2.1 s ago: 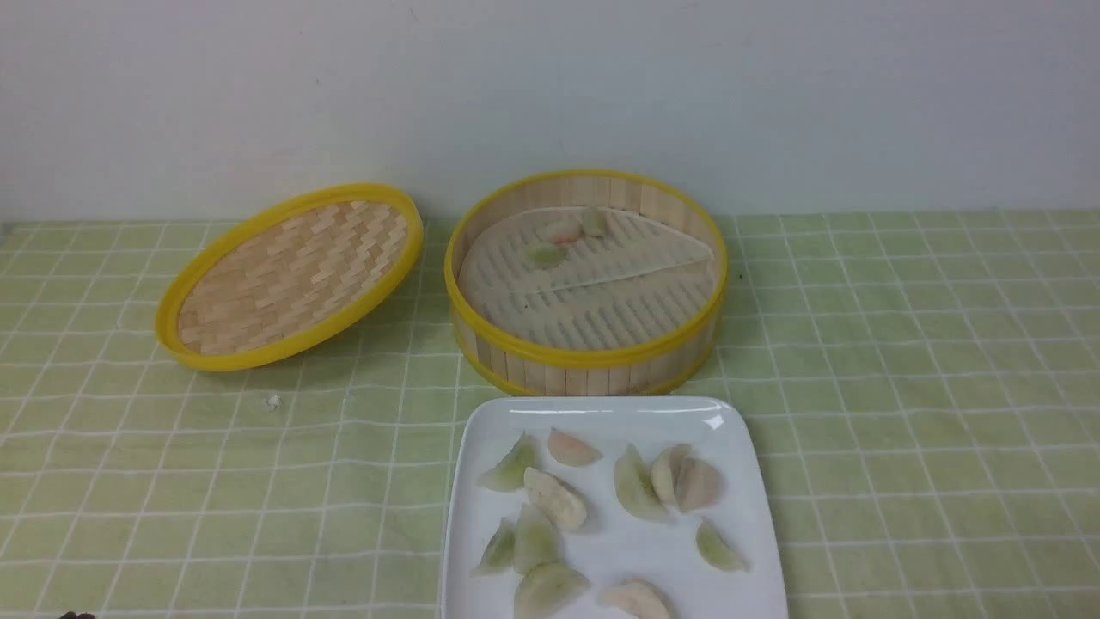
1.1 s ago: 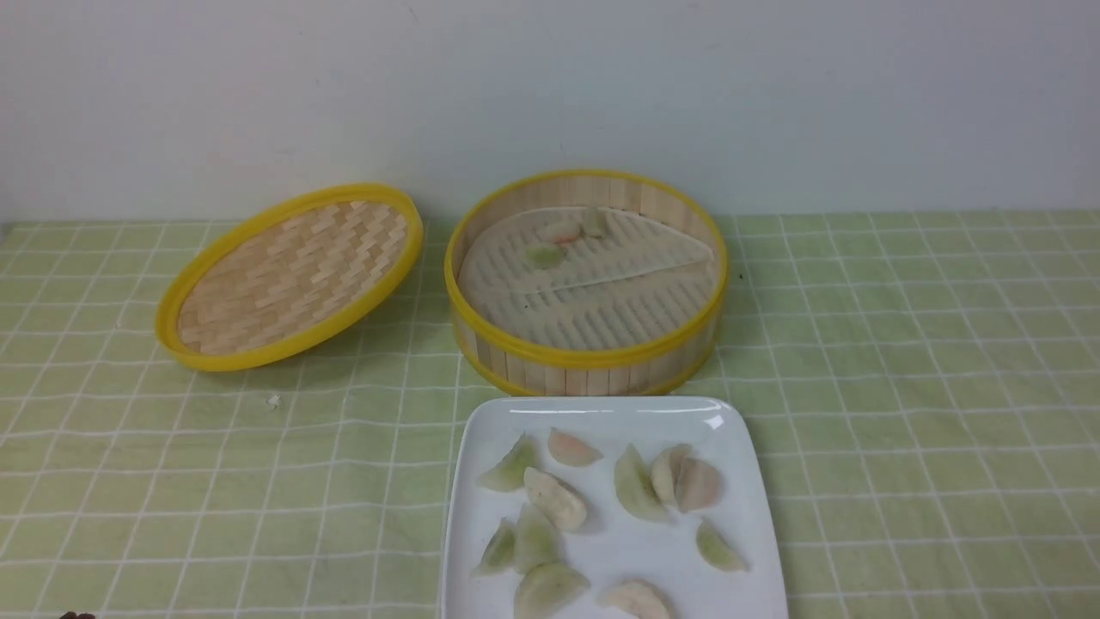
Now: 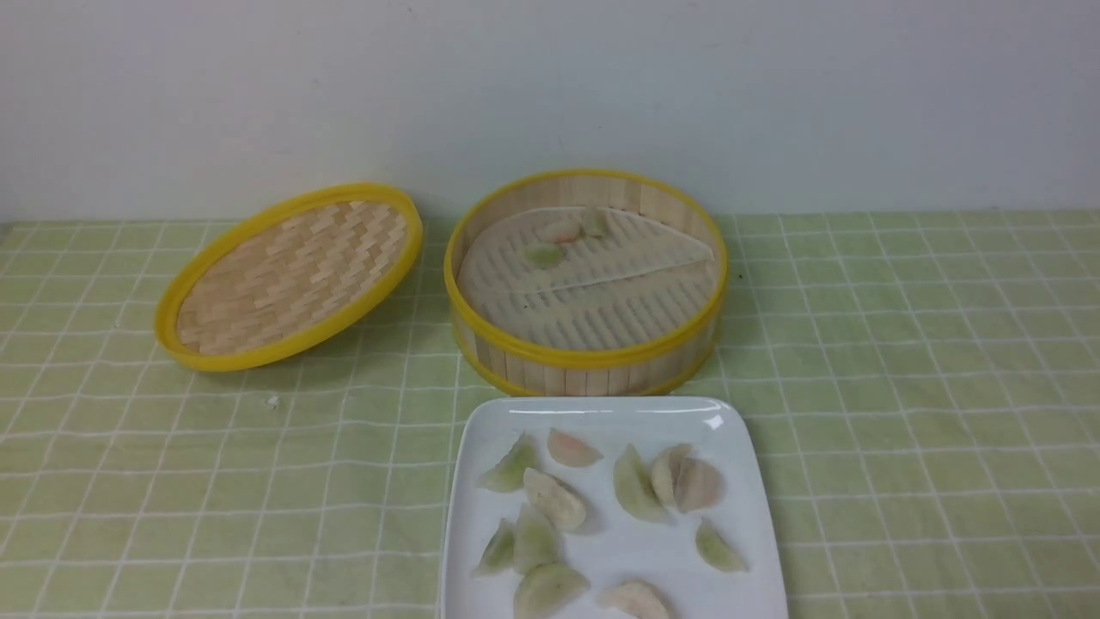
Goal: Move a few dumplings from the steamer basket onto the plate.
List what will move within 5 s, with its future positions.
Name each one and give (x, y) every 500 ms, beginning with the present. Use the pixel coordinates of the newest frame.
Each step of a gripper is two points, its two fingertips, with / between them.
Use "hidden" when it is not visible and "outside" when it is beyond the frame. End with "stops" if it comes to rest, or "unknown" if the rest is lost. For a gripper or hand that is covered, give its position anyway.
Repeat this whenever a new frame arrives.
green dumpling: (547, 254) (547, 254) (547, 254) (547, 254) hidden hidden hidden (492, 232) (543, 383) (595, 534) (605, 564)
robot's left gripper: outside (171, 210)/(171, 210) (434, 172)/(434, 172) (526, 225)/(535, 232) (525, 224)/(562, 262) (558, 249)/(567, 259) (498, 139)/(511, 148) (482, 317)/(498, 325) (600, 498)/(615, 511) (586, 301)/(610, 323) (554, 148)/(556, 150)

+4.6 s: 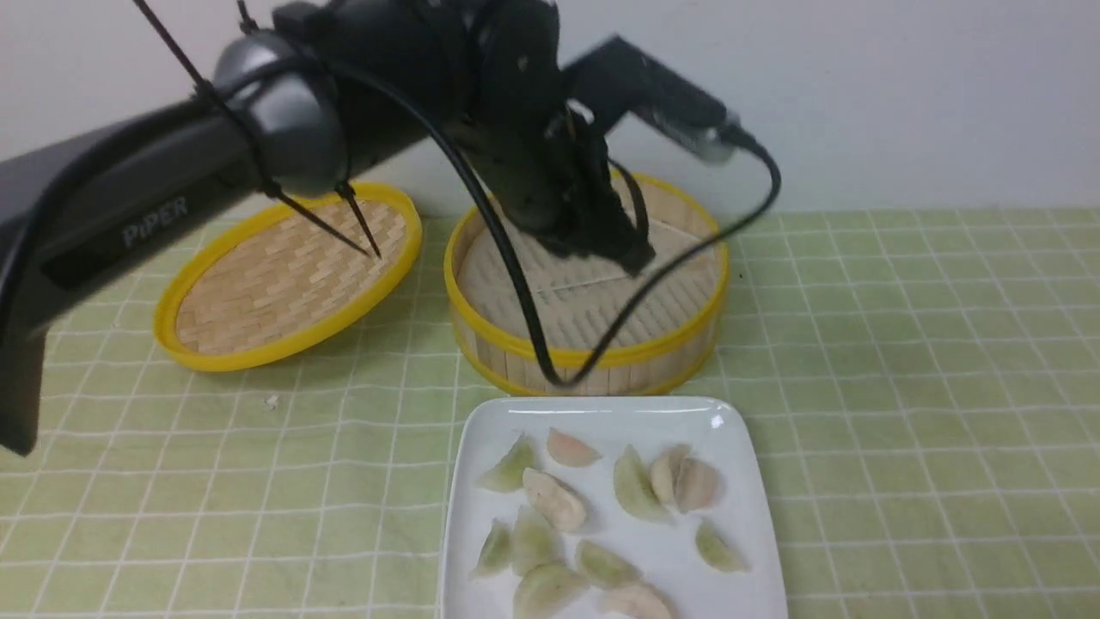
pink dumpling: hidden hidden (560, 230) hidden hidden hidden hidden (581, 512) (581, 523) stops
robot's left gripper: (581, 243)/(590, 251) (558, 147)/(560, 147) (559, 188)/(578, 201) (548, 218)/(576, 236) (545, 144)/(559, 156) (511, 12)/(531, 21) (486, 322)/(508, 333) (579, 492)/(602, 509) (522, 400)/(536, 409) (225, 274)/(225, 274) outside
robot's right gripper: outside outside outside outside outside outside outside outside (935, 311)/(935, 311) (710, 139)/(710, 139) (630, 183)/(634, 182)

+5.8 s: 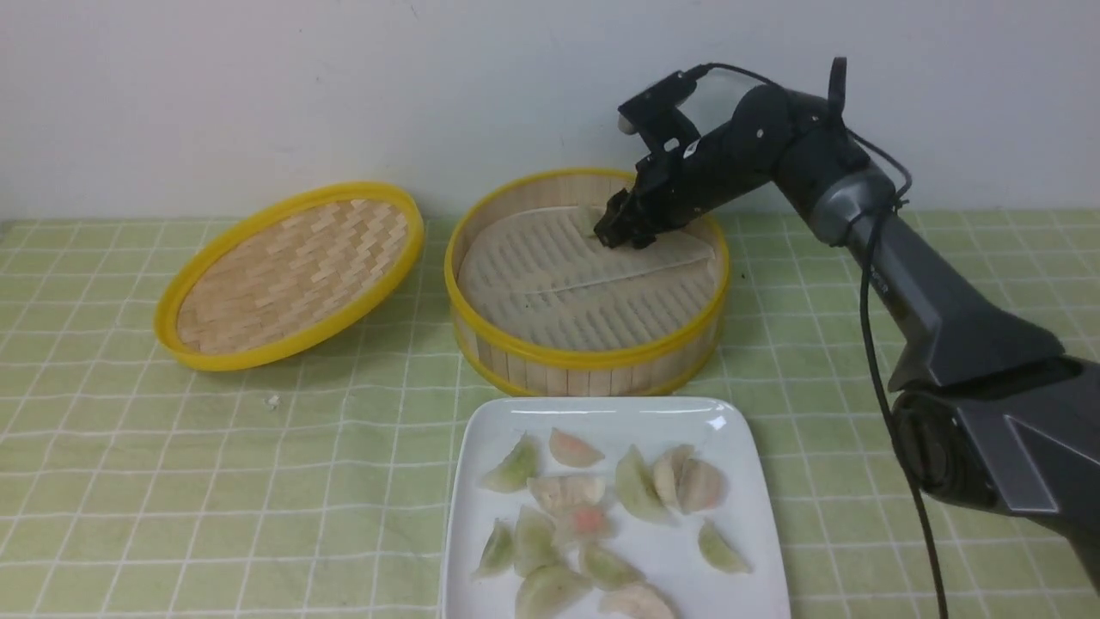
pale green dumpling: (591, 224) (592, 225) (594, 228) (621, 201) (643, 131) (706, 275) (698, 554) (696, 595) stops
robot's right gripper: (600, 234)/(622, 218) (576, 242)/(596, 221) (588, 229)/(590, 227) (615, 203)/(617, 202) (645, 133)/(647, 133) (712, 280)/(715, 279) (706, 556)/(710, 553) (675, 490)/(704, 469) outside outside outside

